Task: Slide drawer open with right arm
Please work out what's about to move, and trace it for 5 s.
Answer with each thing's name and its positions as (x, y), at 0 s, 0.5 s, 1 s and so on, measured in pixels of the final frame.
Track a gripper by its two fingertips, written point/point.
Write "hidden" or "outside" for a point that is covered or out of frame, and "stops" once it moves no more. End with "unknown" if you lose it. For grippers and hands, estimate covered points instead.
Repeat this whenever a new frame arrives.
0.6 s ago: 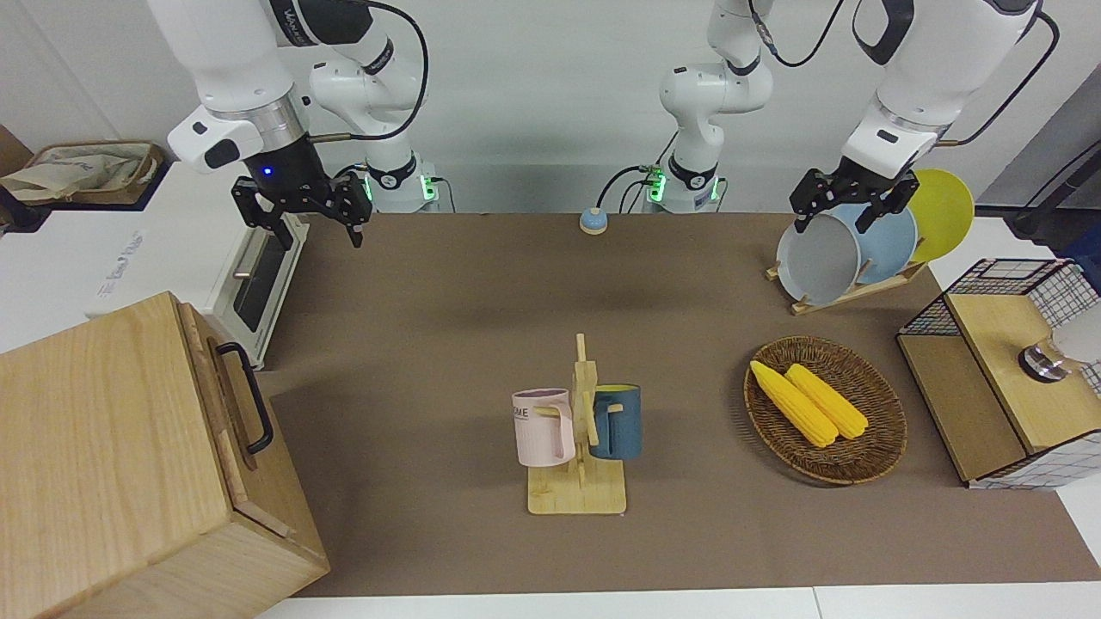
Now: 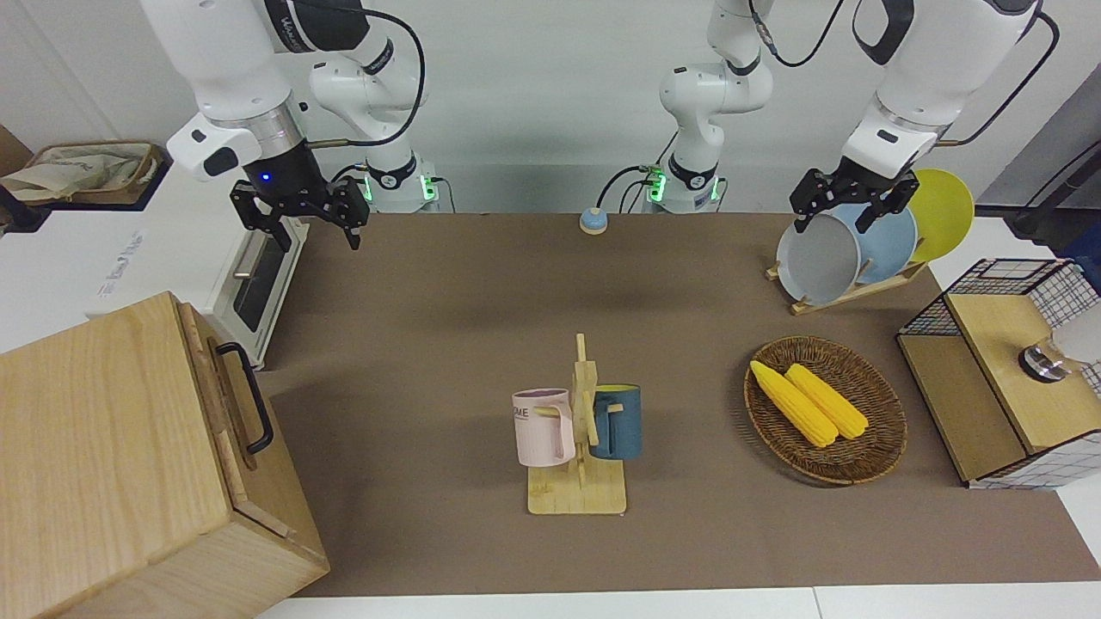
wooden drawer with black handle: (138, 459) (138, 459) (138, 459) (138, 459) (138, 459) (138, 459) (138, 459) (138, 459) (138, 459) (142, 457) (173, 442)
robot's right gripper: (291, 247)/(354, 245) (288, 247)/(352, 246) (278, 243)/(347, 248) (272, 246)/(342, 260) (270, 287)/(334, 306) (275, 340)/(319, 362) (245, 365)/(282, 386) (237, 379)/(270, 398) (229, 388)/(255, 404) (236, 394)/(243, 398) (267, 379)/(273, 384)

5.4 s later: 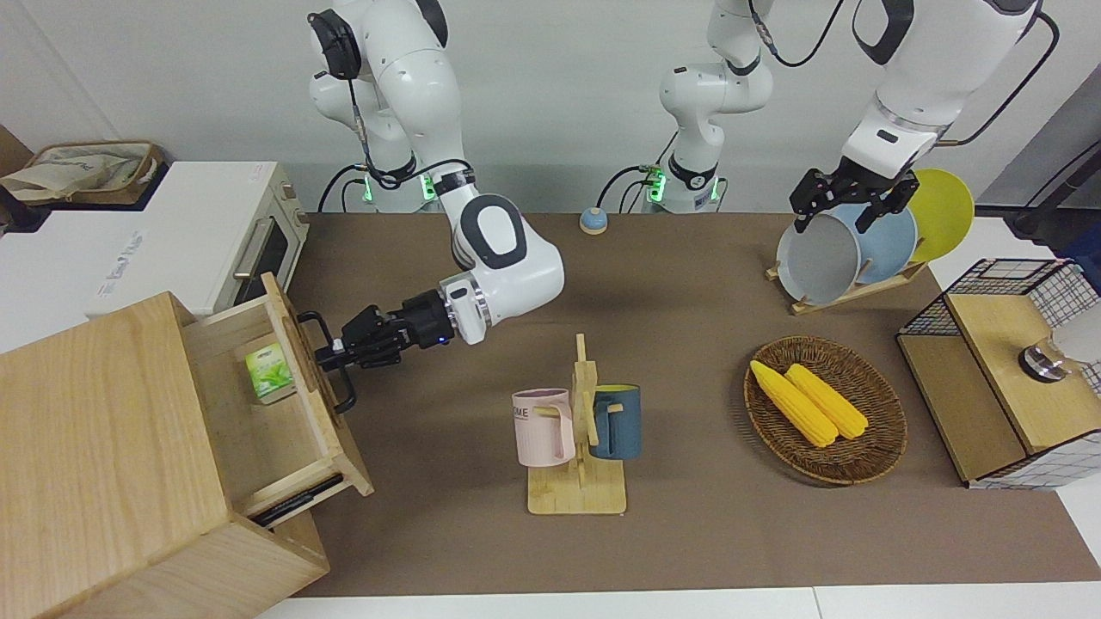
wooden drawer with black handle: (218, 423) (270, 400) (303, 385) (315, 380) stops
small green packet: (270, 371) (326, 348) (359, 333) (372, 327) stops
robot's right gripper: (323, 356)/(327, 361) (382, 329)/(385, 335) (414, 316)/(416, 322) (423, 312)/(424, 318) (429, 299)/(436, 321) (443, 285)/(453, 317) (478, 268)/(492, 300) (478, 244)/(509, 270) (420, 189)/(478, 208) (362, 174)/(428, 183) (302, 203)/(368, 201)

